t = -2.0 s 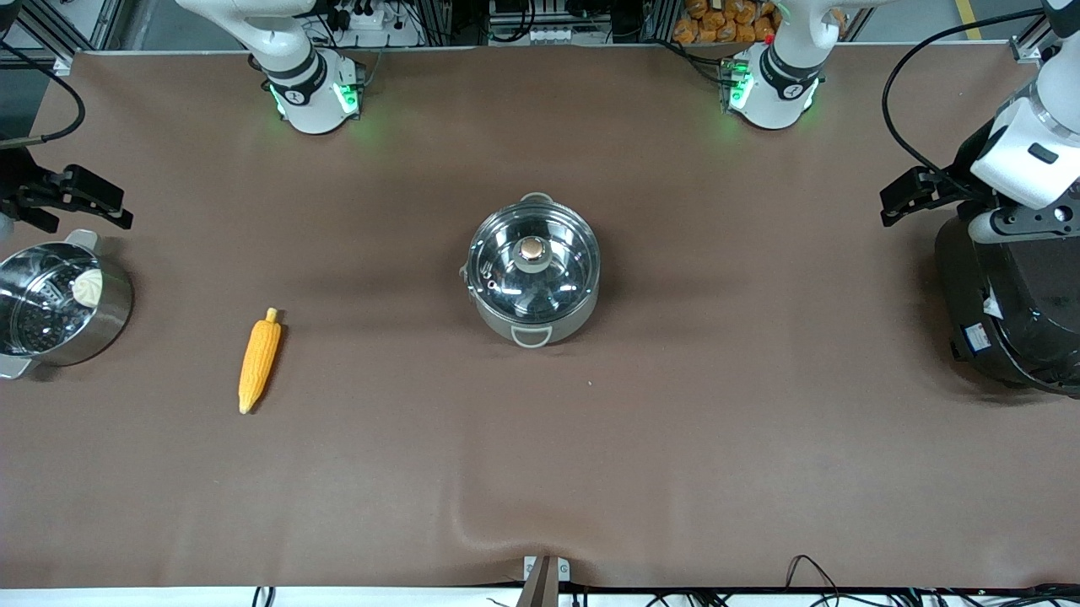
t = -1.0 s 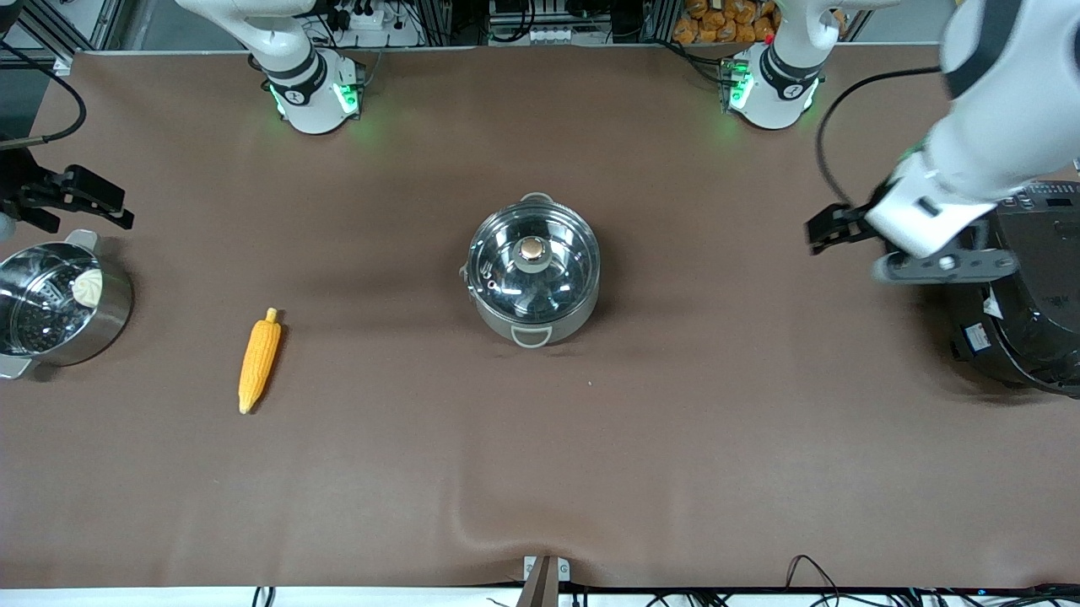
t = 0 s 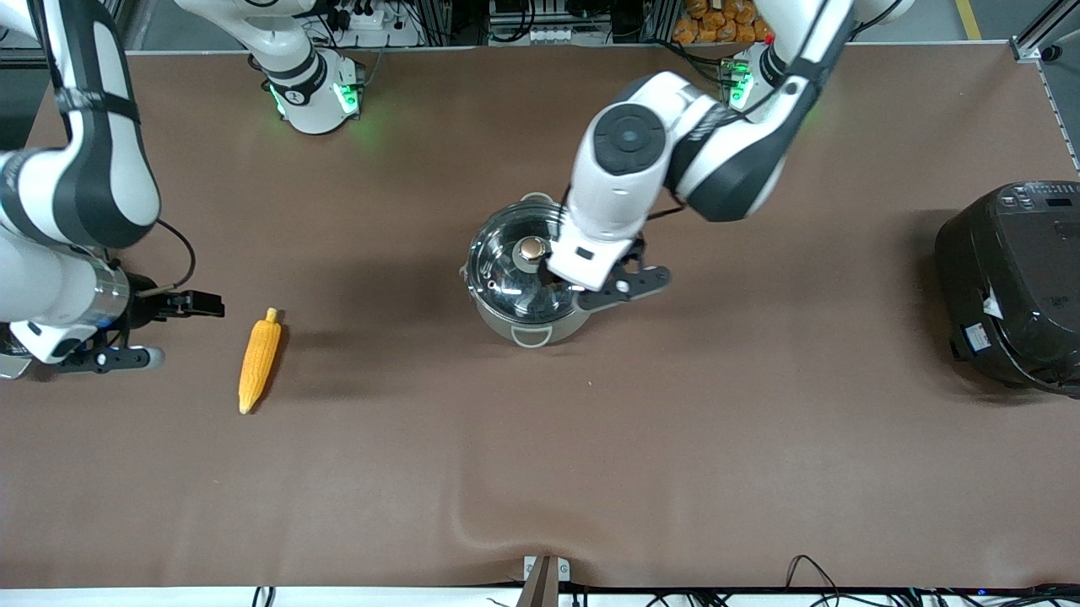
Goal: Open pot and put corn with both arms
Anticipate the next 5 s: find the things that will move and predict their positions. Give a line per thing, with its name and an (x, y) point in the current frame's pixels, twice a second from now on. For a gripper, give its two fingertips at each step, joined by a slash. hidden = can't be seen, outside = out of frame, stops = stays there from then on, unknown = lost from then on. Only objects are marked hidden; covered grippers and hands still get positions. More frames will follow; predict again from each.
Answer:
yellow corn cob: (258, 359) (258, 359) (258, 359) (258, 359) (258, 359) (258, 356) (254, 345) (263, 337) (351, 312) (455, 277) (499, 275)
glass pot lid with knob: (533, 260) (533, 260) (533, 260) (533, 260) (533, 260) (533, 260) (549, 262) (597, 268) (732, 286) (778, 307) (766, 307)
robot's left gripper: (556, 285)/(609, 269) (521, 282)/(571, 267) (509, 271)/(554, 257) (511, 267)/(550, 255) (515, 262)/(548, 252) (520, 259)/(545, 251) (521, 260)/(546, 252) (582, 260)/(611, 250) (726, 285)/(756, 275) (773, 308)/(799, 300) (759, 305)/(782, 298)
robot's right gripper: (166, 315)/(219, 311) (197, 340)/(243, 340) (227, 350)/(270, 351) (236, 355)/(278, 357) (250, 355)/(274, 356) (265, 354)/(274, 354) (257, 341)/(265, 341) (273, 335)/(281, 334) (356, 312)/(365, 311) (450, 278)/(459, 276) (488, 282)/(498, 280)

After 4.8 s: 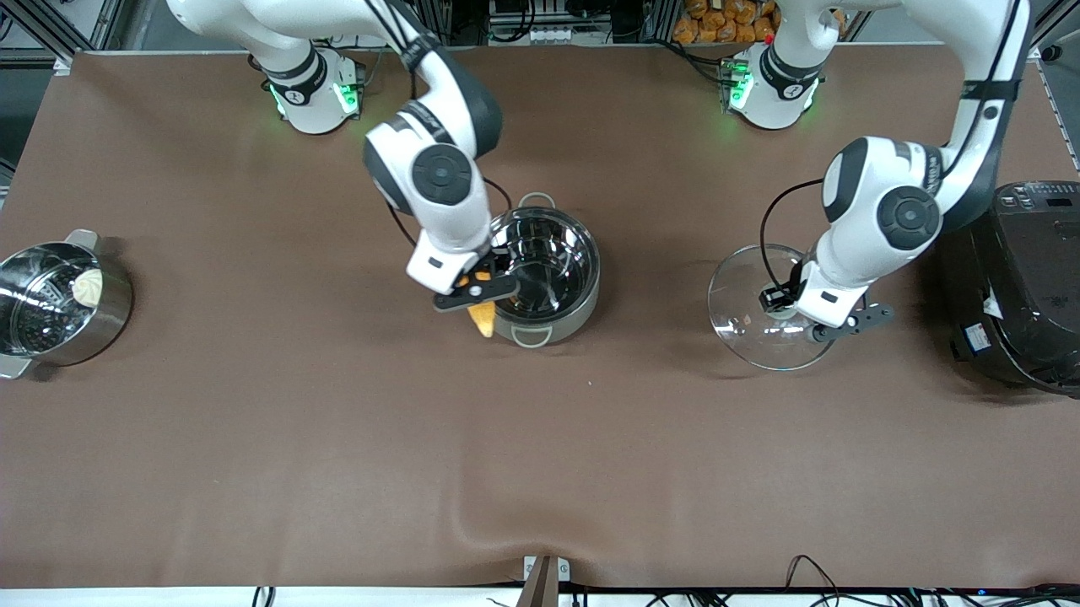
yellow corn cob: (481, 277) (520, 273) (525, 271) stops
glass pot lid with knob: (775, 307) (755, 307) stops
robot's left gripper: (769, 308)/(793, 300) (751, 308)/(773, 301) (747, 304)/(768, 297) (741, 310)/(777, 298) (786, 331)/(833, 314) (833, 310)/(890, 292) (874, 276)/(940, 265) (892, 259)/(961, 251) (887, 252)/(958, 246) (880, 240)/(950, 239) (882, 234)/(953, 233)
robot's right gripper: (469, 281)/(479, 279) (502, 279)/(513, 277) (508, 275)/(522, 271) (507, 273)/(530, 267) (499, 273)/(541, 262) (504, 273)/(548, 263) (502, 264)/(549, 256) (432, 271)/(486, 269) (280, 311)/(340, 302) (129, 276)/(198, 267) (83, 220)/(155, 212)

